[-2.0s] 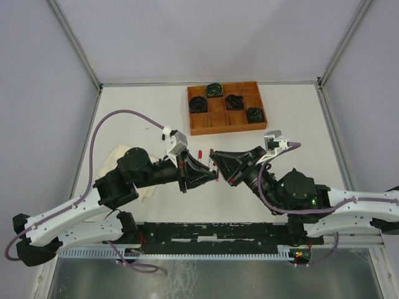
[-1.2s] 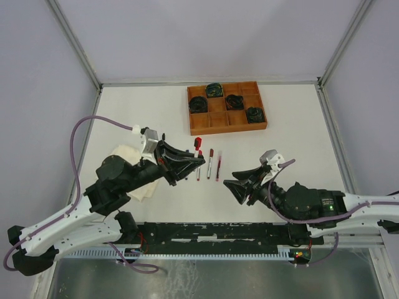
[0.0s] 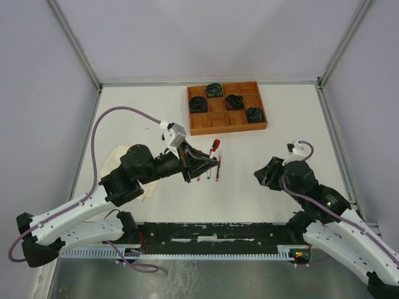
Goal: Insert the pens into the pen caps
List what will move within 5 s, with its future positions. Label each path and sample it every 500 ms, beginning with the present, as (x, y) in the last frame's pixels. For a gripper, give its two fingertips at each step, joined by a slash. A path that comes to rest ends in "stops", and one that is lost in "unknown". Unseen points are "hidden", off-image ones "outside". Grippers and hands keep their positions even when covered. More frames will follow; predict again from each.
thin white pen with red cap: (213, 153) hidden hidden hidden (227, 168) stops
robot's left gripper: (217, 160)/(218, 161) (225, 161)/(226, 162) (231, 163)/(232, 164) (224, 170)/(225, 170) (223, 171)/(227, 171) (224, 171)/(229, 171) (211, 145)/(220, 146) (169, 155)/(177, 153) (164, 155)/(171, 154) (164, 158)/(171, 156) (164, 161)/(168, 160)
robot's right gripper: (255, 173)/(264, 174) (262, 174)/(271, 178) (265, 177)/(274, 180) (265, 179)/(274, 183) (264, 181)/(273, 184) (264, 181)/(273, 184) (263, 181)/(272, 184) (262, 181)/(271, 185) stops

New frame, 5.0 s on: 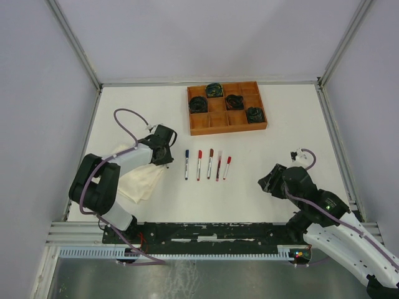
thin white pen with black tip: (166, 158) hidden hidden (207, 155) (215, 157) (222, 161) (222, 162) (222, 163) (223, 163) (223, 162) (201, 152)
robot's left gripper: (164, 162)/(168, 161) (164, 165)/(167, 164) (165, 165)/(166, 164) (188, 158)/(189, 158) (214, 163)/(215, 163) (221, 167)/(221, 168) (221, 168)/(222, 169) (220, 167)/(224, 169) (222, 166)/(225, 168) (224, 167)/(225, 168) (209, 157)/(211, 157)
robot's right gripper: (259, 181)/(268, 184) (258, 181)/(267, 184) (257, 182)/(267, 185) (249, 172)/(257, 174) (233, 155)/(240, 157) (224, 152)/(229, 154) (222, 156)/(224, 156) (222, 156)/(222, 157) (221, 158)/(221, 158) (221, 158)/(222, 158) (221, 156)/(225, 156)

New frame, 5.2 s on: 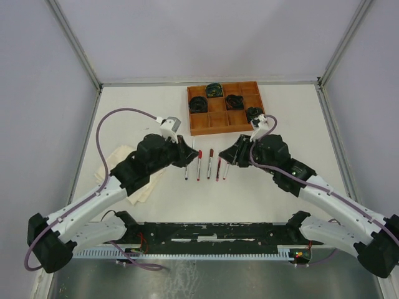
thin white pen with black tip: (193, 148) (177, 150) (161, 153) (160, 153) (159, 154) (158, 154) (157, 154) (156, 154) (156, 154) (159, 154) (165, 155)
robot's left gripper: (197, 153)/(198, 153) (180, 155)/(181, 156) (166, 157)/(167, 158) (165, 158)/(166, 159) (164, 159)/(165, 159) (163, 158)/(165, 159) (162, 158)/(164, 158) stops
robot's right gripper: (220, 153)/(226, 154) (206, 152)/(215, 152) (176, 144)/(185, 144) (161, 135)/(170, 134) (160, 133)/(168, 132) (160, 134)/(167, 134) (161, 136)/(164, 136) (165, 140)/(167, 139) (167, 151)/(169, 150) (170, 154)/(171, 153) (175, 157)/(177, 156)

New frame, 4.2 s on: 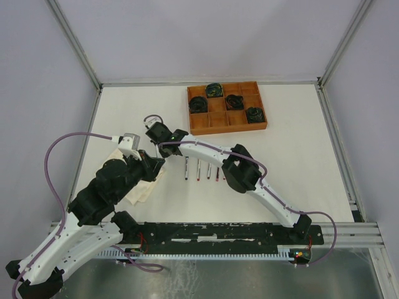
thin white pen with black tip: (156, 154) (162, 155) (167, 156) (173, 156) (170, 152) (164, 148) stops
robot's left gripper: (162, 159)/(164, 159) (161, 159)/(162, 159) (164, 160)/(166, 160) (177, 161)/(178, 161) (173, 156)/(174, 156) (166, 153)/(167, 153) stops
robot's right gripper: (166, 152)/(169, 150) (173, 158)/(174, 158) (196, 169)/(198, 168) (230, 186)/(231, 185) (225, 199)/(226, 197) (218, 199)/(225, 190) (208, 208)/(216, 201) (211, 209)/(221, 204) (216, 207)/(227, 202) (218, 208)/(230, 203) (220, 206)/(233, 199)

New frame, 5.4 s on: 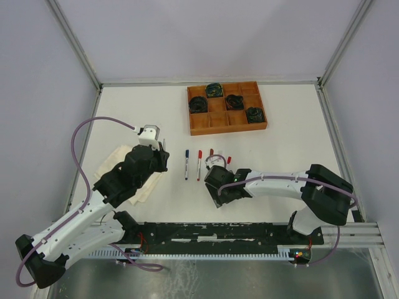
thin white pen with black tip: (165, 148) (165, 148) (165, 148) (165, 149) (166, 149) (171, 151) (193, 160) (211, 167) (215, 169) stops
black pen cap: hidden hidden hidden hidden (226, 200) hidden hidden (223, 154) (222, 153) (218, 155) (218, 155)
robot's left gripper: (166, 153)/(167, 153) (166, 153)/(167, 153) (166, 153)/(168, 153) (166, 154)/(168, 154) (166, 154)/(168, 154) (170, 154)/(171, 154) (190, 157)/(191, 158) (215, 171)/(215, 172) (218, 173)/(219, 174) stops
robot's right gripper: (218, 202)/(232, 194) (219, 198)/(229, 192) (219, 197)/(226, 193) (221, 197)/(226, 194) (223, 196)/(224, 195) (217, 185)/(219, 184) (218, 165)/(219, 164) (227, 147)/(228, 147) (222, 148)/(223, 147) (218, 150)/(219, 149) (218, 150)/(219, 150)

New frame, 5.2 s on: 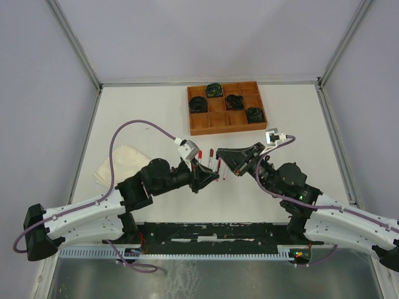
thin white pen with black tip: (216, 169) (215, 169) (213, 168) (210, 168) (210, 168) (210, 163) (211, 162) (212, 164) (213, 166) stops
robot's right gripper: (218, 150)/(219, 150) (218, 151)/(219, 151) (216, 153)/(217, 152) (210, 154)/(211, 153) (210, 156)/(211, 155) (211, 166)/(214, 163) (219, 151)/(227, 146) (209, 142)/(219, 138) (209, 146)/(216, 143) (210, 147)/(212, 146) (212, 148)/(214, 147)

